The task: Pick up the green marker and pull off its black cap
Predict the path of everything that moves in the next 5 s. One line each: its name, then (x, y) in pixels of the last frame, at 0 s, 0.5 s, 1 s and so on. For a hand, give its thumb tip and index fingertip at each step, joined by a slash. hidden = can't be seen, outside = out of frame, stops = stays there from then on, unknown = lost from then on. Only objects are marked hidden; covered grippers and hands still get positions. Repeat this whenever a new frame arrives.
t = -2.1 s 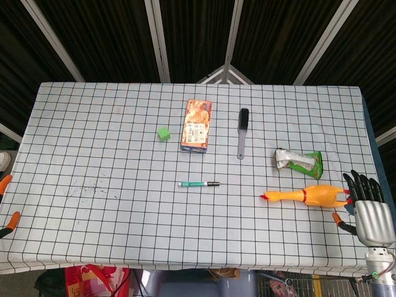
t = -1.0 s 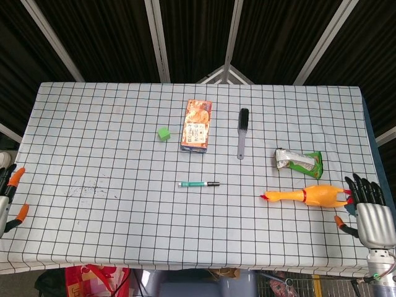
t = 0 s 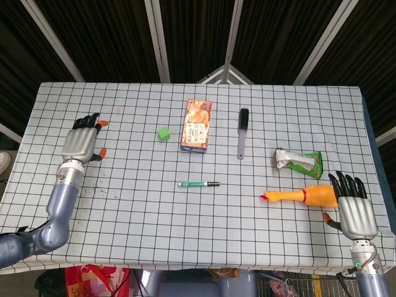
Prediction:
left robot hand: (105, 149)/(107, 123) (145, 161)/(151, 144) (162, 175)/(166, 160) (179, 184)/(183, 173) (186, 186)/(189, 177) (191, 187)/(194, 178) (192, 187)/(195, 179) (194, 187)/(195, 182) (193, 187)/(195, 182) (192, 187)/(194, 182) (189, 185)/(191, 180)
right robot hand: (324, 213)/(329, 174) (321, 213)/(326, 174) (320, 215)/(324, 177) (322, 216)/(326, 178) (326, 218)/(332, 181) (325, 218)/(331, 181) (325, 218)/(330, 181) (327, 220)/(332, 183) stops

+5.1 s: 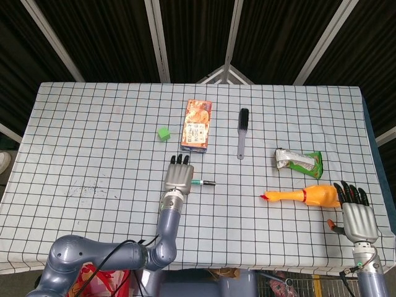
green marker: (189, 181) (182, 174) (171, 163) (182, 165) (185, 166) (193, 168) stops
black marker cap: (209, 183) (204, 175) (194, 165) (205, 168) (209, 168) (217, 171) (222, 173) (222, 173) (222, 174) (220, 173) (219, 173)
left robot hand: (188, 184)/(190, 179) (183, 176)/(184, 171) (171, 166)/(173, 160) (182, 168)/(184, 162) (186, 169)/(188, 163) (194, 172)/(196, 165) stops
right robot hand: (329, 220)/(335, 183) (319, 211)/(323, 174) (278, 197)/(278, 166) (248, 183)/(248, 158) (235, 182)/(235, 162) (222, 181)/(221, 162) (217, 180)/(218, 163) (218, 180)/(220, 165) (220, 179)/(223, 168) (221, 178)/(224, 170) (222, 176)/(225, 171)

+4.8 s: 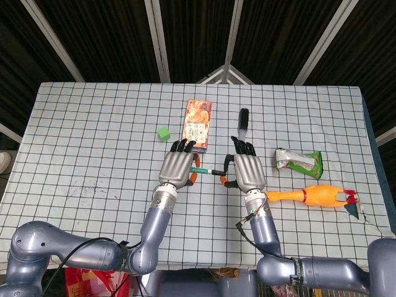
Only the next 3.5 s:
green marker: (194, 170) (196, 171) (197, 171) (196, 171) (196, 171) (192, 171) (181, 173) (175, 179)
black marker cap: (218, 173) (220, 173) (220, 173) (220, 173) (220, 173) (227, 173) (229, 179) (228, 178)
left robot hand: (196, 173)/(197, 167) (197, 174)/(199, 168) (197, 174)/(200, 168) (197, 174)/(199, 168) (197, 174)/(200, 168) (191, 174)/(193, 168) (179, 176)/(183, 163) (168, 173)/(173, 149)
right robot hand: (222, 176)/(225, 171) (222, 176)/(225, 171) (220, 175)/(222, 170) (219, 176)/(221, 168) (220, 176)/(222, 170) (226, 176)/(230, 171) (229, 183)/(230, 165) (238, 180)/(240, 149)

